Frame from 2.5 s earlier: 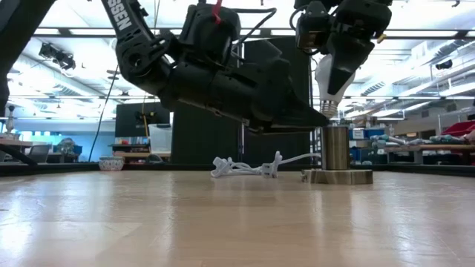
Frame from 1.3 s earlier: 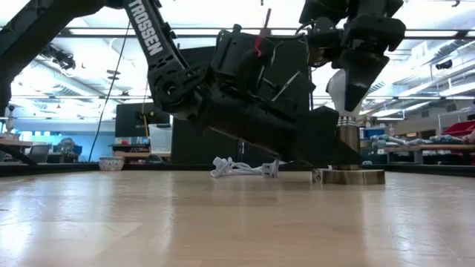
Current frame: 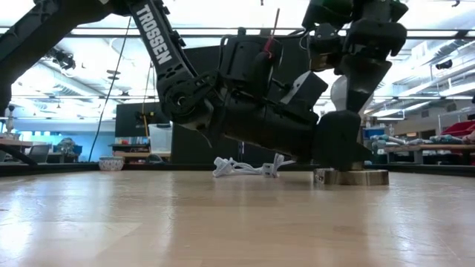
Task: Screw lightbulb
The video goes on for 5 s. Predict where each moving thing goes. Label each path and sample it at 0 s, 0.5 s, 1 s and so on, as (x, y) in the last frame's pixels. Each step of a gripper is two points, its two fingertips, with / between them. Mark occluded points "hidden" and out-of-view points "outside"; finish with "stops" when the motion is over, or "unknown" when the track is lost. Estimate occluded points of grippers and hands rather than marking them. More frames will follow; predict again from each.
white light bulb: (351, 101) (352, 96) (353, 92) (356, 88) (361, 87) (362, 88) (361, 90) (358, 92) (351, 97) (344, 100) (341, 101)
brushed metal lamp base: (351, 159) (356, 158) (360, 157) (365, 156) (369, 157) (371, 158) (370, 158) (368, 158) (358, 159) (347, 159) (343, 159)
bundled white power cord: (257, 165) (260, 165) (263, 165) (266, 166) (270, 167) (272, 167) (272, 167) (271, 166) (262, 166) (253, 166) (250, 167)
robot's left gripper: (351, 152)/(366, 154) (352, 153)/(367, 155) (363, 154)/(377, 154) (375, 152)/(385, 152) (380, 147)/(388, 148) (379, 151)/(387, 152) (377, 152)/(385, 152) (372, 152)/(383, 153) (357, 152)/(373, 153) (340, 150)/(358, 150) (340, 150)/(358, 150)
robot's right gripper: (351, 118)/(344, 130) (353, 112)/(344, 124) (359, 115)/(339, 124) (370, 109)/(340, 119) (378, 103)/(342, 115) (383, 112)/(347, 125) (373, 116)/(346, 128) (369, 128)/(351, 137) (350, 132)/(350, 137) (332, 132)/(346, 137) (330, 132)/(345, 138)

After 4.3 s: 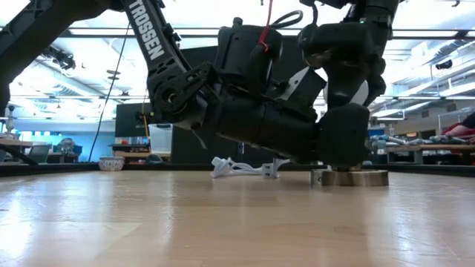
white light bulb: (346, 99) (341, 101) (341, 101) (340, 100) (340, 100) (343, 99) (345, 99) (354, 95) (360, 92) (365, 90) (369, 88)
brushed metal lamp base: (350, 159) (343, 159) (342, 159) (342, 159) (343, 159) (346, 159) (349, 159) (357, 159) (364, 159) (368, 159) (373, 159)
bundled white power cord: (255, 166) (250, 167) (249, 167) (249, 167) (249, 167) (250, 167) (250, 167) (254, 166) (258, 166) (261, 166) (265, 166)
robot's left gripper: (346, 151)/(363, 151) (340, 150)/(358, 150) (341, 150)/(359, 150) (341, 153)/(359, 155) (339, 155)/(357, 157) (339, 155)/(357, 157) (348, 156)/(366, 157) (358, 157)/(375, 159) (370, 159)/(385, 161) (378, 158)/(391, 161) (379, 158)/(391, 160)
robot's right gripper: (338, 132)/(348, 137) (330, 132)/(344, 137) (328, 128)/(344, 136) (338, 120)/(346, 127) (345, 120)/(342, 125) (354, 122)/(335, 124) (362, 123)/(333, 125) (374, 122)/(333, 124) (387, 119)/(338, 122) (391, 113)/(339, 116) (393, 107)/(341, 111)

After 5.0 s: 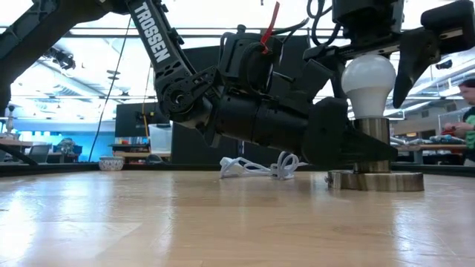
white light bulb: (369, 88) (364, 88) (362, 91) (362, 91) (362, 91) (362, 91) (360, 92) (352, 96) (343, 99) (336, 100) (331, 102)
brushed metal lamp base: (373, 159) (373, 159) (367, 159) (367, 159) (367, 159) (367, 159) (365, 159) (357, 159) (346, 159) (337, 159) (335, 159)
bundled white power cord: (265, 166) (265, 166) (265, 166) (265, 166) (265, 166) (265, 166) (264, 166) (258, 166) (247, 167) (238, 167) (235, 167)
robot's left gripper: (379, 158)/(391, 160) (376, 158)/(389, 160) (370, 158)/(384, 160) (370, 158)/(383, 160) (369, 158)/(383, 160) (369, 158)/(383, 160) (367, 158)/(381, 159) (356, 157)/(372, 159) (342, 156)/(360, 156) (330, 154)/(348, 154) (329, 152)/(347, 152)
robot's right gripper: (393, 107)/(341, 111) (385, 106)/(337, 111) (382, 108)/(338, 113) (381, 107)/(338, 113) (380, 108)/(338, 113) (378, 108)/(341, 113) (376, 108)/(342, 113) (364, 110)/(340, 116) (348, 111)/(337, 118) (330, 111)/(334, 119) (324, 105)/(329, 118)

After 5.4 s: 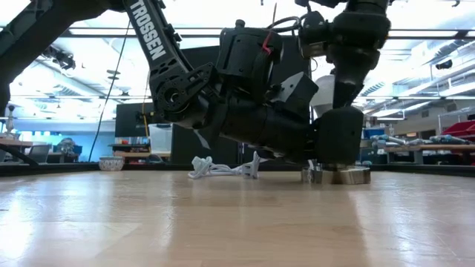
white light bulb: (330, 102) (343, 99) (355, 96) (353, 92) (350, 88) (351, 88) stops
brushed metal lamp base: (335, 159) (347, 159) (359, 159) stops
bundled white power cord: (235, 167) (245, 167) (254, 166) (260, 167) (266, 167) stops
robot's left gripper: (332, 154)/(349, 154) (353, 155)/(369, 158) (365, 158)/(377, 159) (369, 157)/(375, 158) (370, 155)/(369, 152) stops
robot's right gripper: (338, 108)/(335, 120) (362, 112)/(334, 118) (372, 114)/(330, 114) (379, 112)/(328, 110) (369, 109)/(318, 103) (366, 107)/(320, 104) (370, 105)/(325, 107) (369, 105)/(325, 107) (369, 105)/(325, 107) (367, 106)/(324, 107) (373, 105)/(328, 108)

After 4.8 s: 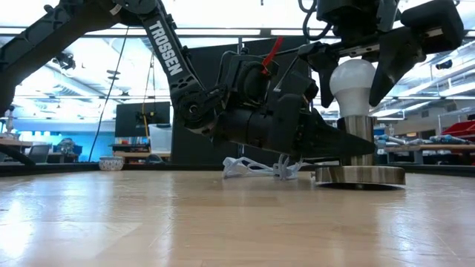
white light bulb: (354, 89) (355, 89) (355, 90) (354, 93) (351, 97) (348, 100) (344, 102) (334, 101) (324, 101) (328, 103) (341, 101)
brushed metal lamp base: (358, 156) (358, 156) (358, 156) (358, 157) (355, 158) (349, 159) (344, 159) (337, 157) (331, 155) (333, 157) (344, 159)
bundled white power cord: (266, 167) (266, 167) (265, 167) (263, 167) (258, 167) (248, 167) (239, 167) (232, 167) (227, 167) (228, 167) (237, 167)
robot's left gripper: (369, 155)/(370, 153) (369, 155)/(370, 153) (369, 156)/(371, 153) (366, 158)/(371, 156) (359, 161)/(368, 159) (350, 161)/(363, 160) (337, 158)/(353, 157) (328, 154)/(345, 153) (324, 148)/(341, 146) (328, 152)/(345, 153) (349, 157)/(364, 158)
robot's right gripper: (371, 104)/(326, 107) (369, 105)/(331, 107) (368, 105)/(331, 108) (365, 108)/(333, 111) (360, 113)/(335, 116) (356, 114)/(338, 119) (343, 115)/(336, 119) (327, 114)/(331, 120) (327, 111)/(333, 120) (343, 116)/(336, 122) (354, 115)/(331, 119)

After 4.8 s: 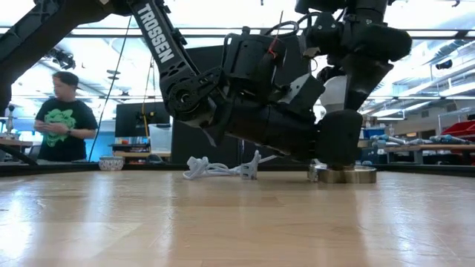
white light bulb: (338, 102) (345, 99) (353, 96) (353, 94) stops
brushed metal lamp base: (341, 159) (350, 159) (359, 159) stops
bundled white power cord: (232, 167) (245, 167) (258, 167) (260, 167) (262, 167) stops
robot's left gripper: (342, 154)/(358, 155) (359, 159)/(371, 159) (368, 159)/(374, 158) (369, 157)/(370, 155) stops
robot's right gripper: (348, 116)/(331, 120) (362, 116)/(328, 117) (370, 115)/(328, 115) (369, 107)/(321, 105) (368, 107)/(319, 103) (368, 106)/(322, 106) (366, 106)/(321, 107) (366, 106)/(321, 107) (361, 102)/(321, 108) (362, 103)/(325, 112) (360, 114)/(323, 119)

